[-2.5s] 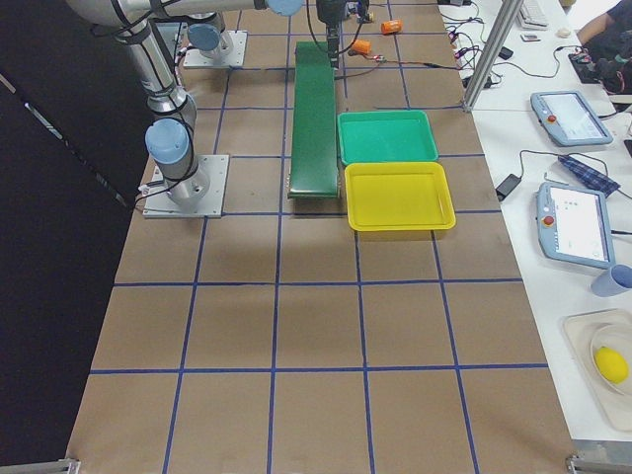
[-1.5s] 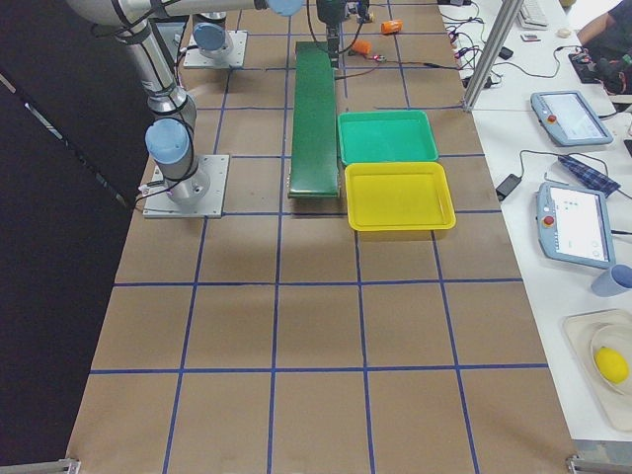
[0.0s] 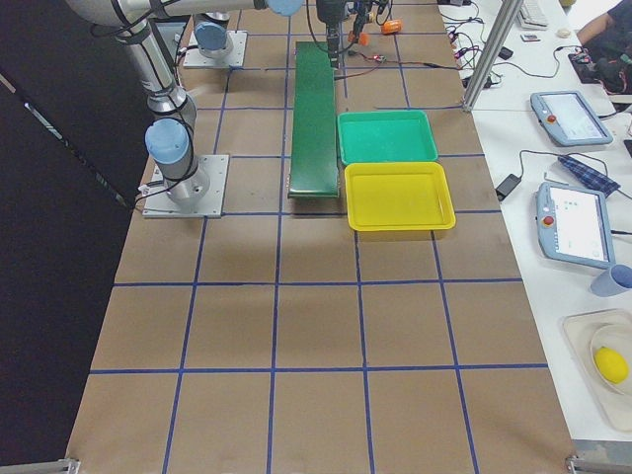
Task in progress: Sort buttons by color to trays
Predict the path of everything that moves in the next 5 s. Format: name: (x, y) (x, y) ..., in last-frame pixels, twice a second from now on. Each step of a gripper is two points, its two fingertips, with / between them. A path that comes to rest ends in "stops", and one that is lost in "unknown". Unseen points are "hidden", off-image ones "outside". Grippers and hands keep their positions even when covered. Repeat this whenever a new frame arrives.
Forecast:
plain orange cylinder: (358, 38) (344, 42) (330, 46) (317, 51) (311, 56) (309, 59) (312, 60) (314, 61) (316, 63) (316, 66) (316, 68)
orange cylinder with white print: (391, 27) (391, 27) (391, 27) (391, 27) (391, 27) (391, 27) (391, 27) (391, 27) (386, 26) (370, 22) (349, 26)
robot's left gripper: (357, 42)/(354, 46) (339, 31)/(333, 35) (323, 42)/(316, 46) (326, 38)/(313, 46) (345, 10)/(339, 17) (374, 6)/(376, 14) (387, 16)/(392, 25) (385, 27)/(390, 36) (385, 31)/(388, 36) (369, 24)/(373, 29) (342, 28)/(348, 33)

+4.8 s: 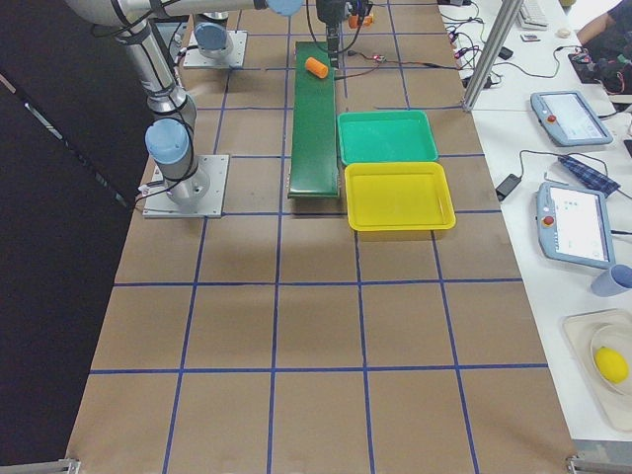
plain orange cylinder: (316, 67) (316, 70) (316, 73) (316, 75) (316, 78) (316, 81) (316, 84) (316, 86) (316, 90) (316, 93) (316, 96)
orange cylinder with white print: (360, 20) (331, 34) (318, 47) (314, 54) (316, 58) (317, 61) (316, 63) (316, 65) (316, 67) (316, 70) (316, 73)
robot's left gripper: (354, 24)/(359, 30) (325, 35)/(332, 41) (310, 43)/(319, 52) (321, 17)/(332, 31) outside/(339, 9) (342, 3)/(346, 13) (343, 13)/(348, 23) (345, 18)/(347, 24) (345, 11)/(347, 16) (335, 20)/(339, 25) (323, 42)/(330, 47)

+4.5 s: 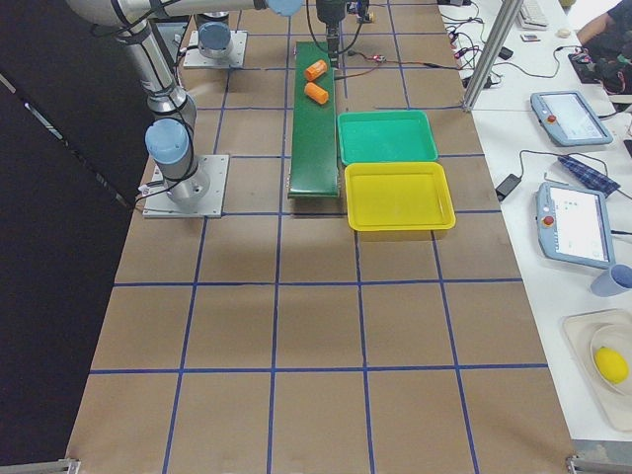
plain orange cylinder: (316, 93) (316, 96) (316, 99) (316, 102) (316, 105) (316, 108) (316, 111) (316, 115) (316, 119) (316, 122) (316, 126)
orange cylinder with white print: (316, 70) (315, 73) (315, 75) (315, 78) (315, 81) (315, 84) (315, 88) (314, 91) (313, 94) (313, 97) (313, 100)
green push button: hidden hidden (318, 57) (318, 59) (318, 61) (318, 64) hidden hidden hidden hidden (317, 79)
robot's left gripper: (334, 21)/(338, 26) (323, 43)/(330, 48) (322, 40)/(333, 48) (328, 9)/(339, 21) outside/(339, 10) (333, 9)/(339, 19) (331, 16)/(337, 25) (330, 19)/(336, 27) (329, 20)/(333, 26) (327, 21)/(332, 26) (324, 29)/(331, 35)
robot's right gripper: (335, 48)/(335, 67) (335, 48)/(335, 67) (335, 48)/(335, 67) (335, 49)/(335, 68) (335, 49)/(335, 68) (335, 49)/(335, 68) (335, 54)/(335, 72) (328, 78)/(329, 92) (321, 92)/(321, 106) (324, 102)/(324, 116) (329, 103)/(329, 118)

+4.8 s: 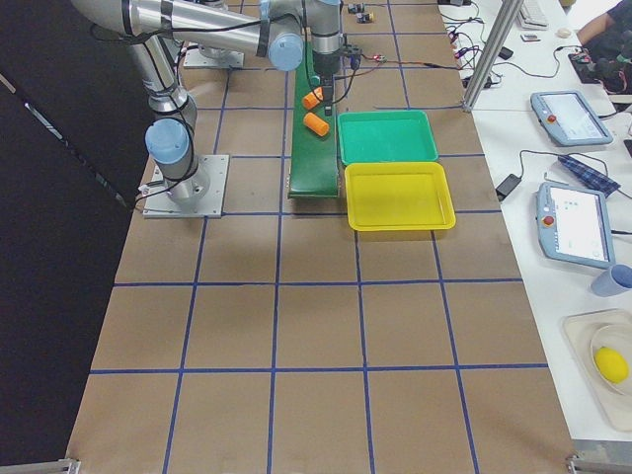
plain orange cylinder: (316, 124) (316, 128) (316, 132) (316, 135) (316, 139) (316, 143) (316, 147) (316, 151) (316, 155) (316, 159) (317, 163)
orange cylinder with white print: (313, 99) (313, 102) (313, 104) (313, 108) (313, 111) (313, 115) (313, 118) (313, 122) (313, 126) (313, 129) (313, 133)
yellow push button: (365, 18) (365, 18) (365, 18) (365, 18) (365, 18) (365, 18) (363, 16) (358, 13) (346, 19) (338, 26) hidden
robot's left gripper: (326, 24)/(332, 29) (321, 41)/(330, 46) (314, 42)/(328, 51) (333, 10)/(344, 21) (356, 6)/(359, 17) (363, 14)/(362, 24) (362, 23)/(361, 29) (358, 22)/(359, 26) (342, 24)/(343, 28) (323, 42)/(322, 47) (317, 45)/(315, 53)
robot's right gripper: (329, 102)/(328, 116) (326, 104)/(327, 120) (325, 113)/(325, 131) (324, 116)/(326, 134) (317, 114)/(329, 131) (307, 113)/(330, 123) (304, 117)/(331, 121) stops

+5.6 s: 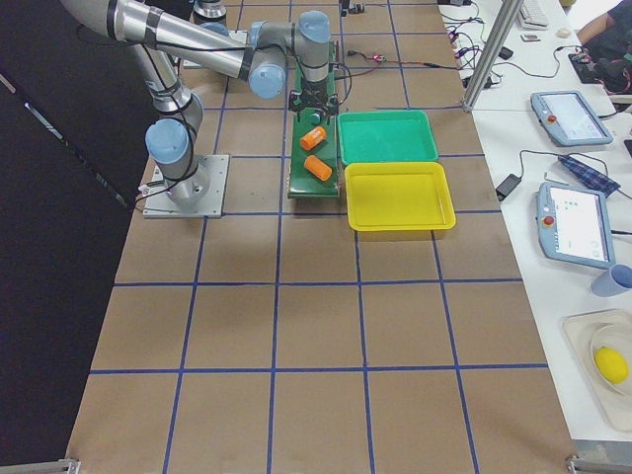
plain orange cylinder: (318, 168) (319, 171) (320, 175) (321, 179) (322, 183) (322, 189) (316, 220) (317, 245) (326, 263) (334, 281) (338, 289)
orange cylinder with white print: (313, 138) (313, 142) (312, 146) (312, 150) (312, 154) (312, 158) (312, 162) (312, 167) (312, 171) (312, 175) (312, 178)
green push button: (317, 117) (317, 120) (317, 124) (317, 127) (316, 131) (316, 134) (314, 136) (320, 139) (336, 143) (353, 147) (369, 142)
green push button: (355, 8) (355, 8) (355, 8) (353, 7) (347, 6) (341, 6) (331, 23) (324, 36) (322, 41) (320, 47) (319, 49)
robot's left gripper: (341, 10)/(342, 22) (348, 0)/(351, 10) (352, 5)/(354, 14) (352, 14)/(353, 20) (348, 10)/(349, 14) (337, 12)/(337, 16) (323, 28)/(322, 33) (320, 41)/(320, 46) (320, 40)/(320, 48) (332, 6)/(333, 17) outside
robot's right gripper: (301, 121)/(327, 124) (299, 124)/(325, 127) (298, 127)/(324, 130) (297, 127)/(323, 130) (298, 131)/(323, 134) (302, 137)/(327, 140) (302, 140)/(325, 142) (310, 143)/(321, 144) (331, 141)/(342, 141) (347, 152)/(359, 152) (366, 148)/(378, 147)

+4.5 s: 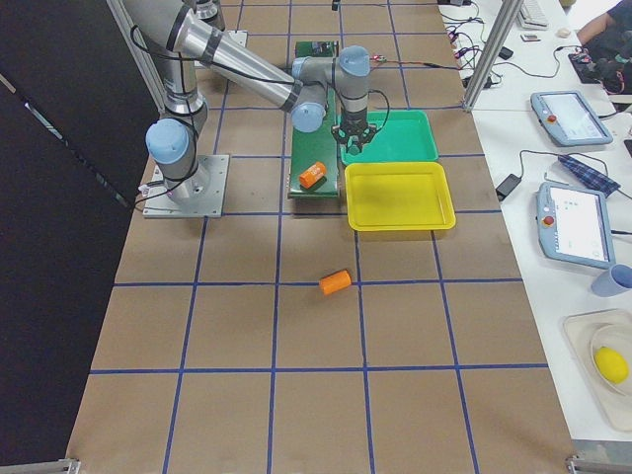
orange cylinder with white print: (312, 175) (312, 178) (312, 183) (312, 189) (321, 228) (310, 250) (300, 265) (297, 269) (296, 271) (298, 267) (299, 266)
green push button: (354, 147) (370, 141) (378, 145) (381, 155) (387, 152) stops
yellow push button: hidden (321, 115) (321, 116) (321, 119) (321, 123) hidden hidden hidden hidden hidden (321, 148)
green push button: (320, 47) (319, 50) (319, 51) (319, 53) (319, 56) (319, 58) (319, 60) hidden hidden hidden hidden
robot's left gripper: (333, 4)/(334, 15) outside outside stops
robot's right gripper: (348, 152)/(360, 152) (367, 148)/(379, 147) (371, 138)/(382, 136) (366, 137)/(384, 135) (362, 137)/(387, 135) (342, 144)/(368, 143) (311, 159)/(337, 160) (301, 157)/(326, 159) stops

